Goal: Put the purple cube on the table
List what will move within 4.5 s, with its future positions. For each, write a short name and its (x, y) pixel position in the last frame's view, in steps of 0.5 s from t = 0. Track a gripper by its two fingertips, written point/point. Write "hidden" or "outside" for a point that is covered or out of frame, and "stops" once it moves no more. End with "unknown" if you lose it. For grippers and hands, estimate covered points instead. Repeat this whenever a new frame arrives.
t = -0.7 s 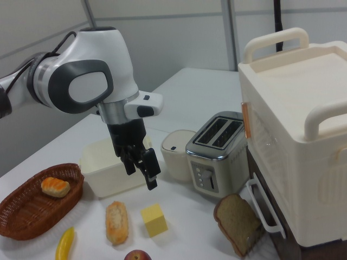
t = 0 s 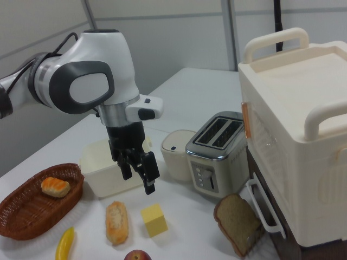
purple cube: hidden hidden hidden hidden hidden hidden hidden (169, 257) (168, 252) (168, 247)
gripper: (150, 192)/(130, 179) (165, 211)/(136, 199) (194, 256)/(159, 240) outside outside outside outside (176, 259)/(160, 254) (180, 244)/(159, 235) (179, 219)/(159, 211)

